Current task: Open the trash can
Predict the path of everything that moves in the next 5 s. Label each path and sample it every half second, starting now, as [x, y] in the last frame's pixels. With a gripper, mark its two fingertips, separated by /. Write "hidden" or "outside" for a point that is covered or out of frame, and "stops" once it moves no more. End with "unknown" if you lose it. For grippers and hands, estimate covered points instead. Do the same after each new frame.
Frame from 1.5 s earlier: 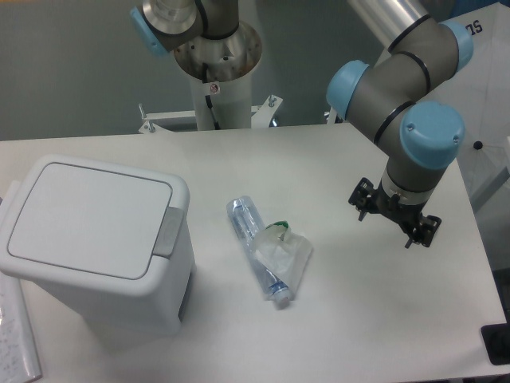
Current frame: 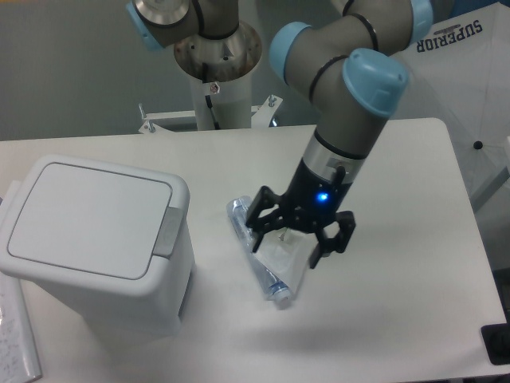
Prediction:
white trash can lid: [90, 219] [90, 219] [90, 219] [90, 219] [90, 219] [90, 219] [90, 219] [73, 209] [28, 181] [22, 178] [22, 178]
gripper: [306, 265]/[253, 250] [248, 268]/[191, 250] [225, 268]/[168, 249] [226, 262]/[169, 243] [225, 258]/[169, 239] [225, 259]/[169, 240] [225, 259]/[169, 241] [225, 260]/[169, 241] [226, 260]/[170, 242] [265, 255]/[208, 239] [325, 250]/[270, 239]

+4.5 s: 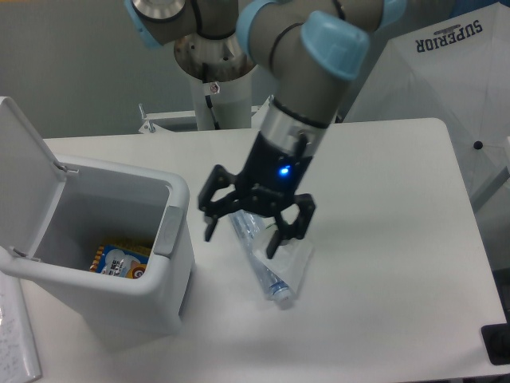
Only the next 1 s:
gripper: [265, 255]/[208, 239] [325, 250]/[270, 239] [374, 249]/[320, 239]

